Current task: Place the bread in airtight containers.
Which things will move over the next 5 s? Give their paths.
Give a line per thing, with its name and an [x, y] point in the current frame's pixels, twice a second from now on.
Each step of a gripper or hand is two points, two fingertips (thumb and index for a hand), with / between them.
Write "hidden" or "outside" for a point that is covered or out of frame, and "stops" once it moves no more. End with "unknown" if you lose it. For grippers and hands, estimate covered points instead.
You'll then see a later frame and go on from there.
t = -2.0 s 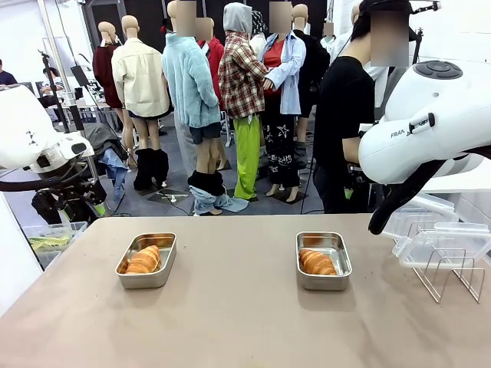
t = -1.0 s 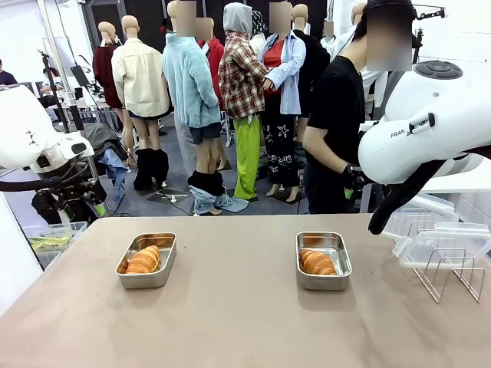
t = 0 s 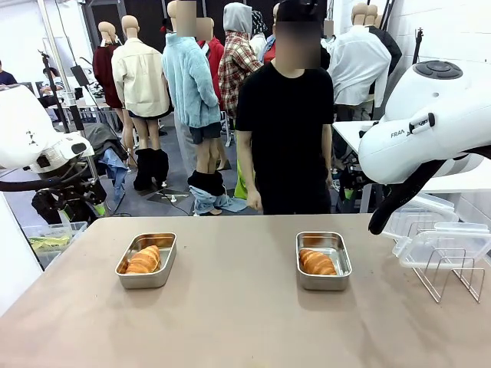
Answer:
hand on the left: [260, 209]/[257, 212] [244, 212]/[241, 215] [237, 216]/[233, 221] [227, 219]/[223, 224] [219, 221]/[216, 226] [222, 223]/[219, 229] [227, 223]/[224, 229] stops
hand on the right: [328, 182]/[330, 187] [327, 211]/[331, 215] [326, 216]/[330, 221] [319, 216]/[324, 222] [313, 216]/[318, 221] [315, 217]/[319, 222] [319, 220]/[323, 225] stops
robot's right gripper: [385, 197]/[350, 195] [385, 197]/[350, 195] [385, 197]/[350, 195] [385, 197]/[350, 195] [385, 197]/[350, 195] [397, 184]/[363, 190] [433, 181]/[412, 199] [436, 201]/[431, 223] [439, 204]/[435, 226] [440, 216]/[447, 239] [435, 222]/[444, 245]

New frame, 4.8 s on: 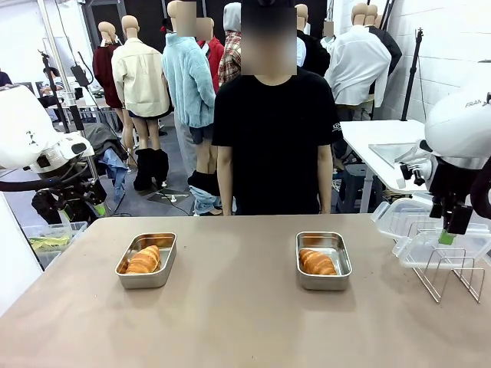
clear plastic lid: [446, 247] [446, 247] [446, 247] [446, 243] [445, 226] [445, 192] [445, 189] [409, 164] [356, 154] [341, 151] [341, 152]
hand on the right: [322, 220]/[325, 225] [323, 220]/[326, 225] [323, 220]/[326, 225] [323, 220]/[326, 225] [322, 220]/[325, 225] [321, 220]/[325, 225] [313, 214]/[319, 220] [300, 204]/[306, 208] [306, 190]/[309, 194] [311, 182]/[310, 189] [321, 169]/[315, 181]
robot's right gripper: [437, 219]/[445, 243] [434, 227]/[443, 248] [436, 235]/[440, 244] [438, 233]/[439, 236] [437, 213]/[438, 216] [441, 177]/[442, 180] [441, 172]/[442, 175] [409, 143]/[409, 145] [353, 134]/[350, 134] [344, 129]/[341, 128] [345, 135]/[343, 135]

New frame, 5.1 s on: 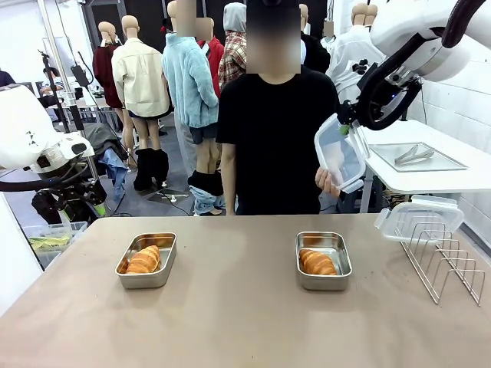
clear plastic lid: [341, 153] [341, 153] [323, 164] [304, 175] [296, 178] [290, 179] [287, 181] [292, 185] [296, 182] [304, 196] [320, 236]
hand on the left: [234, 223]/[231, 229] [232, 223]/[229, 229] [232, 223]/[229, 229] [231, 223]/[228, 229] [228, 223]/[225, 229] [223, 224]/[220, 230] [225, 221]/[221, 227] [249, 206]/[242, 212] [269, 170]/[263, 177] [287, 180]/[282, 190] [318, 244]/[308, 260]
hand on the right: [324, 166]/[317, 179] [324, 165]/[316, 179] [320, 168]/[313, 180] [317, 171]/[310, 181] [314, 174]/[305, 182] [311, 177]/[300, 183] [311, 180]/[297, 184] [319, 183]/[307, 187] [322, 186]/[308, 190] [322, 199]/[313, 205] [324, 220]/[330, 225]
robot's right gripper: [345, 135]/[343, 134] [345, 134]/[343, 134] [349, 132]/[342, 131] [364, 125]/[346, 125] [408, 141]/[396, 152] [417, 166]/[408, 178] stops

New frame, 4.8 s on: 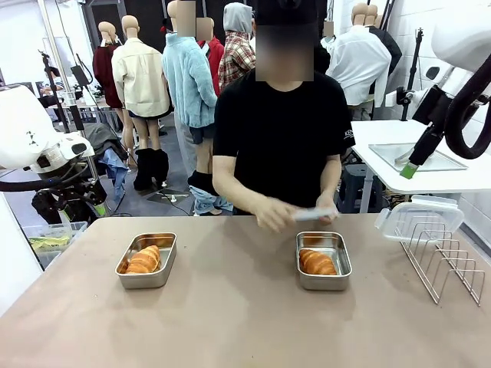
clear plastic lid: [311, 214] [325, 249] stops
hand on the left: [298, 210]/[292, 222] [324, 258]/[313, 277] [316, 252]/[306, 272] [313, 246]/[304, 267] [311, 250]/[305, 267] [322, 259]/[318, 275] [333, 269]/[330, 284] [304, 253]/[300, 266] [251, 224]/[246, 231] [234, 219]/[229, 225] [226, 220]/[222, 226]
hand on the right: [322, 210]/[320, 220] [326, 225]/[339, 227] [331, 230]/[349, 234] [343, 249]/[356, 263] [340, 249]/[351, 258] [328, 243]/[337, 251] [316, 237]/[323, 243] [321, 231]/[326, 236] [333, 221]/[337, 227] [327, 219]/[331, 224] [317, 218]/[322, 223]

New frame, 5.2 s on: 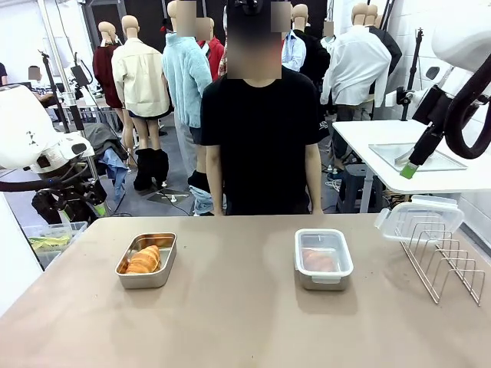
hand on the left: [222, 220]/[219, 226] [227, 221]/[224, 227] [232, 221]/[229, 227] stops
robot's right gripper: [416, 164]/[407, 176] [416, 164]/[407, 176] [427, 170]/[436, 189] [422, 185]/[436, 202] [421, 198]/[432, 214] [415, 208]/[424, 223] [416, 210]/[423, 224] [416, 215]/[418, 222] [413, 216]/[414, 218] [413, 216]/[414, 217] [414, 211]/[414, 212]

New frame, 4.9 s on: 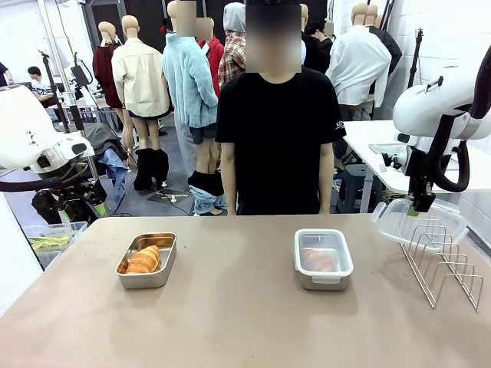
clear plastic lid: [421, 224] [414, 187] [377, 170] [357, 167] [344, 165] [331, 163] [331, 163] [330, 166] [324, 169] [304, 171] [297, 166]
hand on the left: [236, 222]/[232, 228] [236, 222]/[232, 228] [236, 222]/[232, 228] [235, 222]/[232, 228] [235, 222]/[232, 228] [235, 222]/[232, 228] [234, 222]/[231, 228] [234, 222]/[231, 228] [233, 222]/[230, 228] [229, 223]/[226, 229] [222, 224]/[219, 230]
hand on the right: [321, 219]/[325, 224] [321, 219]/[325, 224] [321, 219]/[325, 224] [320, 203]/[319, 210] [318, 184]/[313, 194] [317, 165]/[306, 177] [319, 163]/[307, 173] [319, 164]/[306, 173] [317, 166]/[305, 175] [311, 168]/[300, 176] [302, 161]/[295, 171]
robot's right gripper: [413, 215]/[414, 216] [412, 177]/[413, 178] [376, 156]/[375, 156] [345, 151]/[343, 150] [331, 150]/[329, 149] [331, 151]/[330, 150] [331, 150]/[330, 150] [331, 150]/[330, 150] [338, 151]/[331, 148] [377, 149]/[362, 149] [419, 165]/[403, 173]

